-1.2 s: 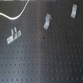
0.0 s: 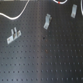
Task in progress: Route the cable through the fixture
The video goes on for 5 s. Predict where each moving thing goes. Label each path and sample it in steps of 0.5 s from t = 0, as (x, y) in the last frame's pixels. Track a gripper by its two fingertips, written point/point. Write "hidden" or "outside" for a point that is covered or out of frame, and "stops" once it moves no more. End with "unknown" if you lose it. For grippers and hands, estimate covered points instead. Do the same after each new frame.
white cable: (39, 7) (40, 8) (42, 8) (43, 9) (43, 9) (44, 9) (45, 9) (45, 9) (44, 9) (43, 8) (43, 8)
robot gripper: outside outside outside outside outside outside outside outside (75, 2)/(76, 0) (72, 3)/(73, 1) (68, 4)/(69, 2)

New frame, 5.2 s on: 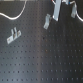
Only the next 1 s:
robot gripper: (67, 4)/(68, 2) (65, 7)/(66, 6) (64, 9)/(65, 8)

